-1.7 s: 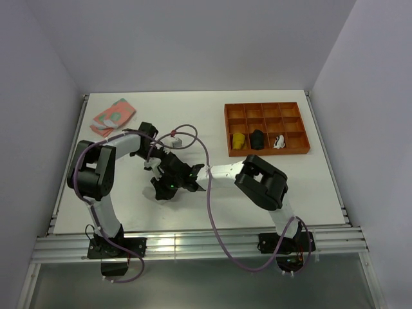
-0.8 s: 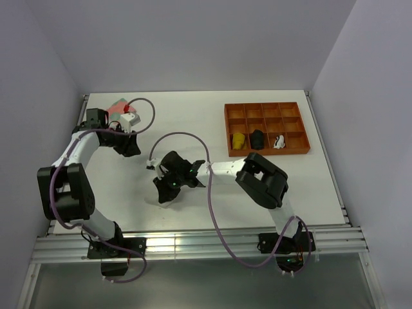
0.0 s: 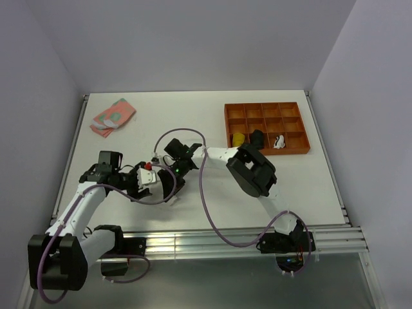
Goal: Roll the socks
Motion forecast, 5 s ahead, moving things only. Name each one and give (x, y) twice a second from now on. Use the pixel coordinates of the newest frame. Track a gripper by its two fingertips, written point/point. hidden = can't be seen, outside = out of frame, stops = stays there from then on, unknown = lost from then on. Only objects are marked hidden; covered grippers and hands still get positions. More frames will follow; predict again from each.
robot's left gripper: (150, 177)/(152, 193) (158, 182)/(158, 198) (162, 193)/(161, 205) (164, 197)/(163, 199) (165, 199)/(165, 199) (164, 197)/(164, 197) (165, 199)/(165, 199) (164, 202)/(164, 202) (164, 202)/(164, 202) (164, 202)/(164, 202) (167, 176)/(168, 177)
robot's right gripper: (166, 201)/(167, 200) (168, 202)/(169, 201) (168, 201)/(170, 201) (170, 202)/(172, 201) (185, 199)/(192, 197) (197, 191)/(206, 187) (172, 203)/(179, 194) (170, 207)/(176, 196) (169, 213)/(174, 202) (171, 205)/(171, 204) (173, 206)/(174, 205)

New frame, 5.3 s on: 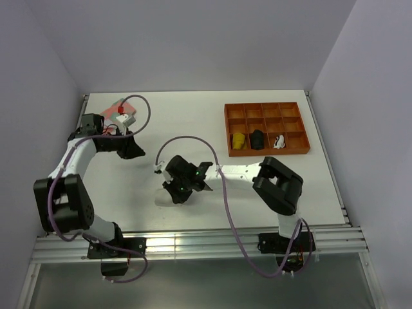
robot's left gripper: (143, 151)/(145, 153) (150, 170)/(154, 179) (161, 180)/(162, 192) (164, 185)/(165, 195) (165, 190)/(165, 195) (167, 192)/(167, 194) (166, 193)/(166, 195) (165, 196)/(166, 197) (165, 199)/(165, 200) stops
robot's right gripper: (175, 201)/(176, 201) (172, 196)/(173, 195) (173, 196)/(173, 196) (173, 196)/(173, 195) (172, 197)/(173, 197) (184, 198)/(192, 196) (186, 195)/(195, 190) (166, 200)/(173, 191) (170, 204)/(176, 195) (165, 208)/(171, 196) (168, 209)/(173, 197)

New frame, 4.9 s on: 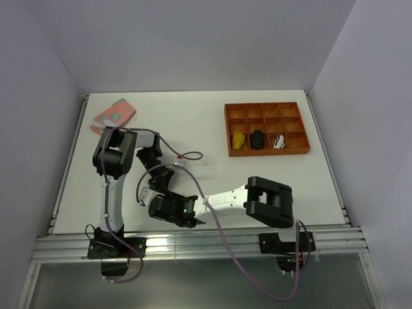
white sock: hidden hidden hidden (168, 195) (169, 195) (171, 194) (173, 194) (174, 194) (176, 193) (180, 192) (181, 192)
robot's left gripper: (164, 202)/(165, 202) (164, 202)/(165, 202) (168, 185)/(170, 186) (156, 166)/(157, 167) (149, 166)/(152, 172) (157, 180)/(158, 190) (163, 186)/(163, 197) (164, 187)/(164, 197) (167, 186)/(167, 196) (170, 191)/(170, 191) (169, 193)/(169, 193)
robot's right gripper: (168, 210)/(173, 197) (167, 203)/(168, 201) (171, 199)/(172, 197) (171, 200)/(172, 198) (171, 200)/(172, 198) (170, 199)/(171, 197) (170, 199)/(171, 197) (170, 199)/(172, 197) (173, 199)/(175, 198) (177, 200)/(178, 199) (178, 200)/(182, 197)

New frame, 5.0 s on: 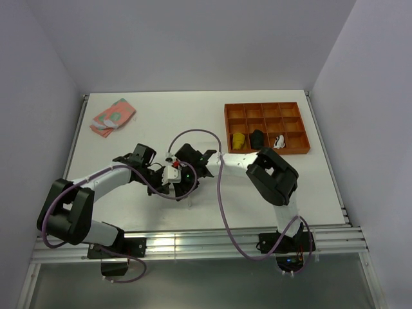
white sock: (181, 192) (182, 191) (182, 191) (180, 191) (181, 189) (194, 180) (207, 163) (219, 145) hidden hidden (302, 144)
robot's left gripper: (169, 193)/(169, 193) (170, 196)/(170, 196) (171, 196)/(171, 196) (173, 185)/(173, 187) (164, 162)/(164, 163) (159, 157)/(159, 158) (157, 159)/(157, 160) (155, 160)/(156, 161) (152, 151)/(153, 151) stops
robot's right gripper: (178, 200)/(182, 197) (177, 199)/(184, 195) (181, 198)/(181, 198) (178, 195)/(179, 194) (182, 190)/(183, 189) (196, 181)/(197, 180) (203, 170)/(205, 170) (232, 141)/(234, 141) (293, 129)/(296, 130) (316, 134)/(318, 135) (310, 137)/(312, 137)

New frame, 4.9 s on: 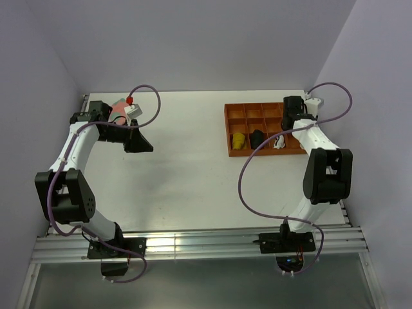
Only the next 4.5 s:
white sock: (303, 144) (300, 140) (299, 141) (297, 143) (296, 144) stops
robot's right gripper: (311, 137)/(313, 138) (306, 133)/(308, 134) (301, 137)/(303, 138) (297, 142)/(299, 143) (293, 145)/(295, 145) (292, 146)/(294, 147) (289, 148)/(296, 151) (292, 141)/(300, 145) (286, 133)/(304, 143) (264, 156)/(285, 160)

